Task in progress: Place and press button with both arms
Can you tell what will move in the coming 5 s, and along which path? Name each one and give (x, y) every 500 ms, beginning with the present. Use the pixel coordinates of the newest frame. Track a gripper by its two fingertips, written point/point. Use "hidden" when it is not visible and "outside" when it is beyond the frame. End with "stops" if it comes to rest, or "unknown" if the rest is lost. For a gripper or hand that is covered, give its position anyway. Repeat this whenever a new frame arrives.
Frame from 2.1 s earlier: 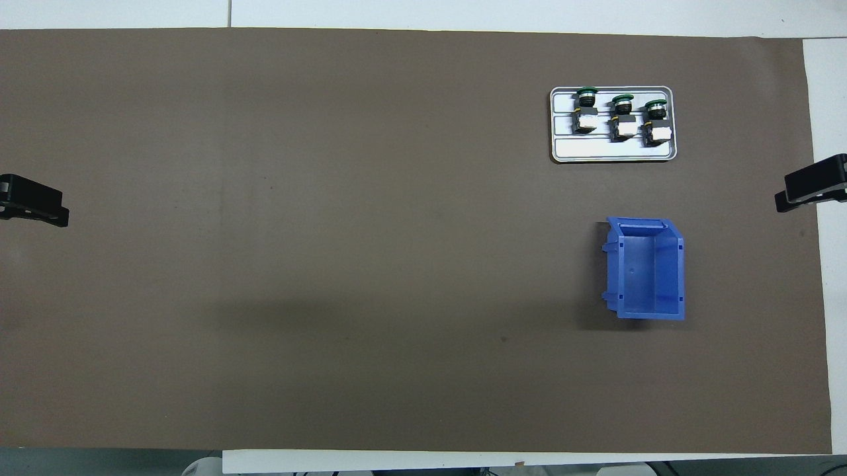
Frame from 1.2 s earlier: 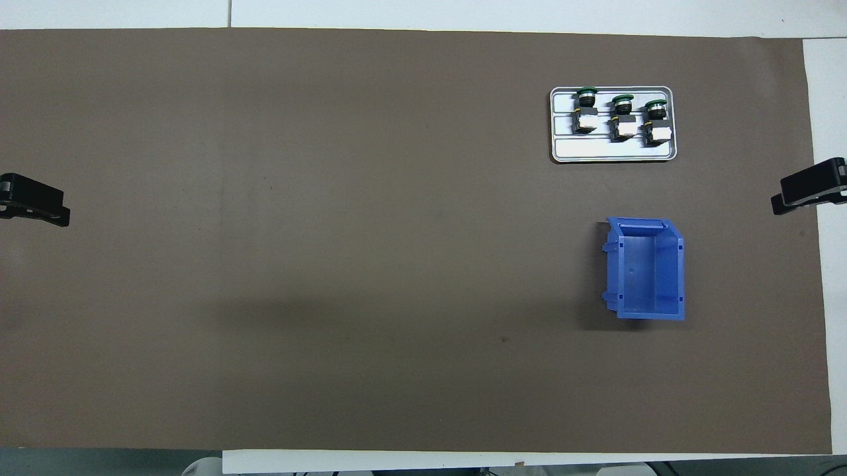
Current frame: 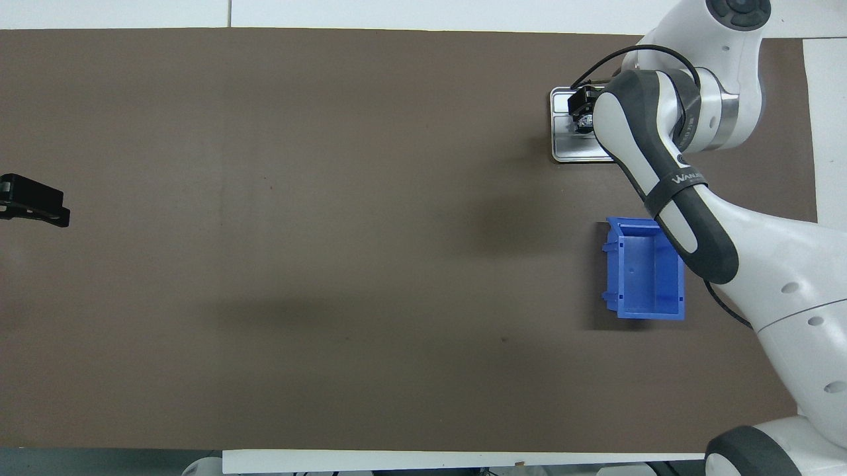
robot's right gripper: (625, 111)/(578, 113) (622, 106)/(576, 108) (616, 109)/(572, 111) (615, 107)/(572, 110) (614, 107)/(573, 112) (611, 107)/(571, 113) (601, 111)/(569, 115) (590, 114)/(571, 118) (536, 133)/(516, 130) (424, 190)/(407, 176) (388, 218)/(384, 198)

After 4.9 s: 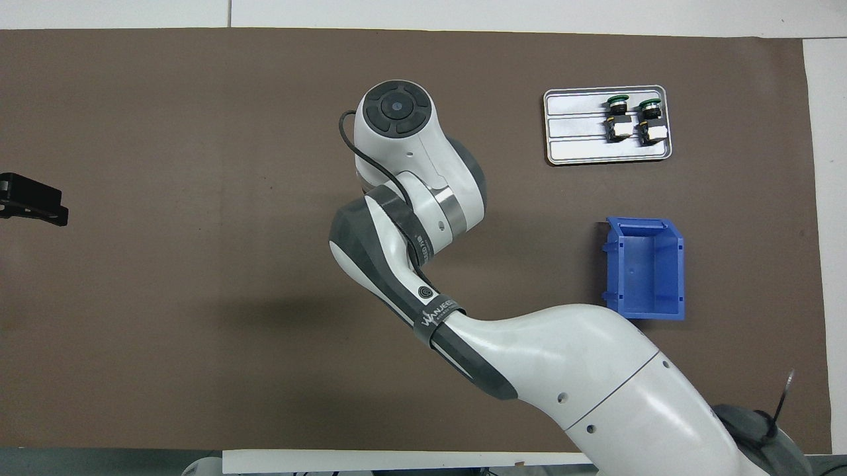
robot's left gripper: (57, 217)/outside (57, 218)/outside (59, 220)/outside (80, 212)/(3, 235) (199, 197)/(146, 243) (311, 182)/(287, 233) (373, 195)/(362, 242) (396, 204)/(388, 248) (403, 207)/(396, 248) (403, 215)/(399, 240) (404, 217)/(401, 233)
robot's right gripper: (390, 214)/(384, 194) (390, 227)/(387, 208) (429, 190)/(420, 138) (625, 177)/(577, 134) (790, 174)/(715, 161) outside/(778, 203) outside/(774, 211) outside/(813, 214) outside/(798, 220) stops

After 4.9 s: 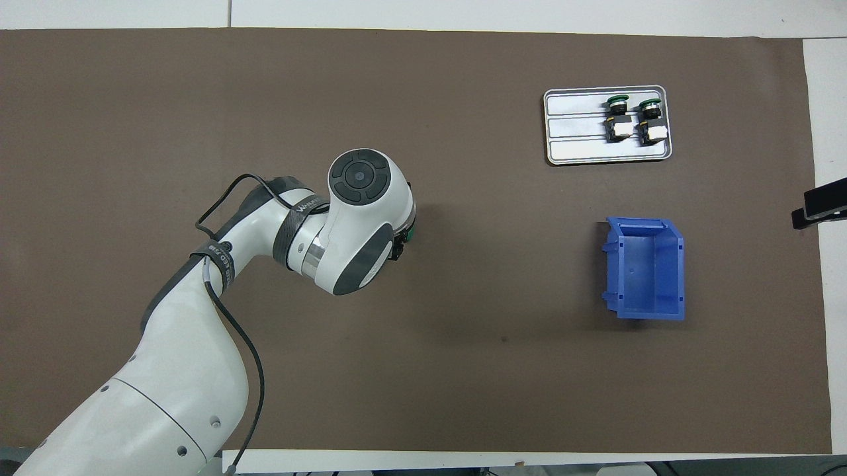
green push button: (394, 227) (386, 208) (364, 203) (347, 206) (336, 210) (324, 220) (324, 226) (328, 230) (335, 231) stops
robot's left gripper: (403, 219)/(400, 235) (398, 199)/(396, 216) (366, 192)/(365, 210) (347, 192)/(346, 211) (333, 199)/(335, 218) (324, 205)/(328, 224) (319, 212)/(324, 229) (327, 217)/(331, 234) (334, 217)/(339, 234) stops

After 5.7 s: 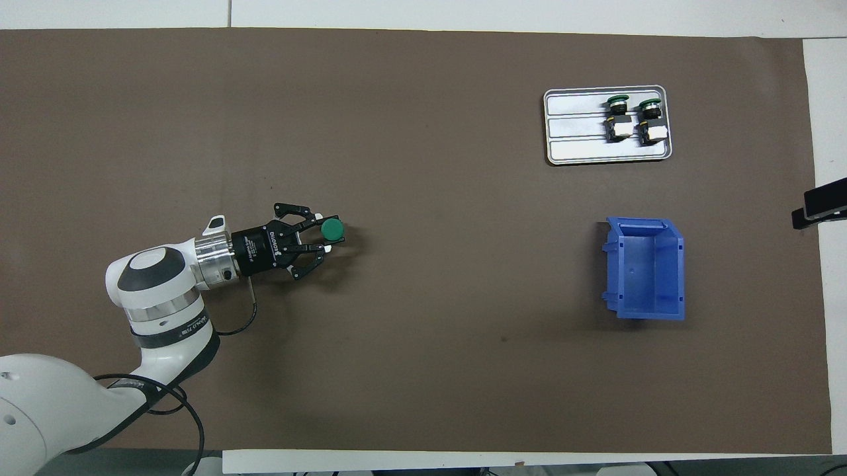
green push button: (332, 231) (328, 227) (323, 222) stops
robot's left gripper: (334, 216)/(340, 236) (323, 205)/(336, 250) (322, 204)/(336, 249) (325, 198)/(339, 244) (316, 191)/(331, 238) (298, 185)/(311, 235) (269, 181)/(271, 234) (235, 170)/(220, 224) (243, 169)/(208, 214) (271, 201)/(256, 212) (302, 210)/(302, 210)

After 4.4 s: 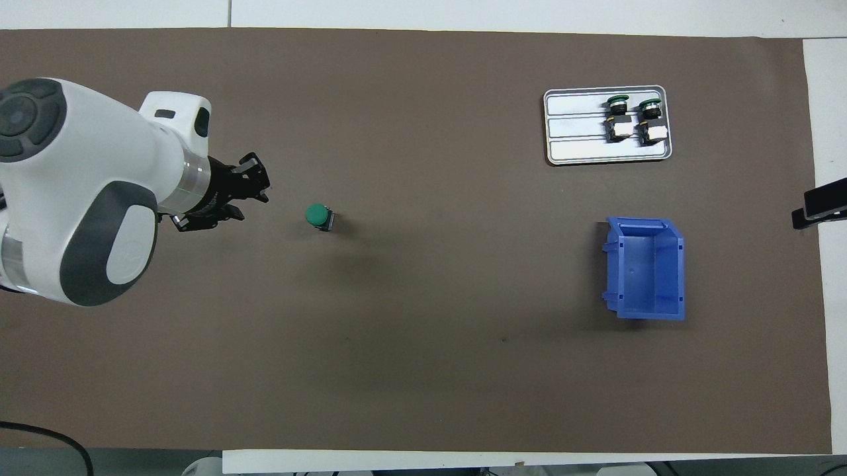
robot's left gripper: (261, 194)/(236, 212) (299, 209)/(299, 209) (306, 205)/(306, 206) (313, 210)/(313, 210) (313, 211)/(313, 211) (313, 212)/(313, 212) (300, 196)/(296, 198) (267, 177)/(231, 195) (179, 195)/(119, 214) (102, 208)/(31, 226) (75, 213)/(2, 227)

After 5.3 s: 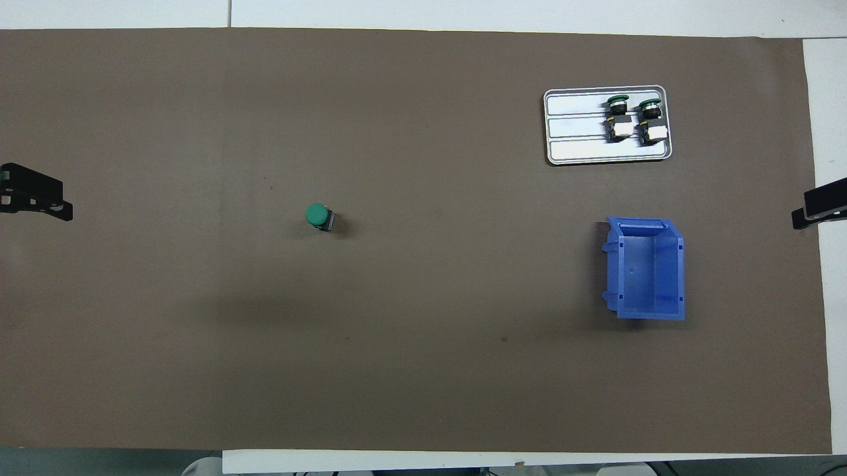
robot's right gripper: outside/(799, 220) outside/(799, 220) outside/(799, 220) outside/(799, 220) outside/(799, 220) outside/(799, 220) outside/(799, 220) outside/(799, 220) outside/(799, 220) outside/(802, 217) (722, 192)/(649, 189)

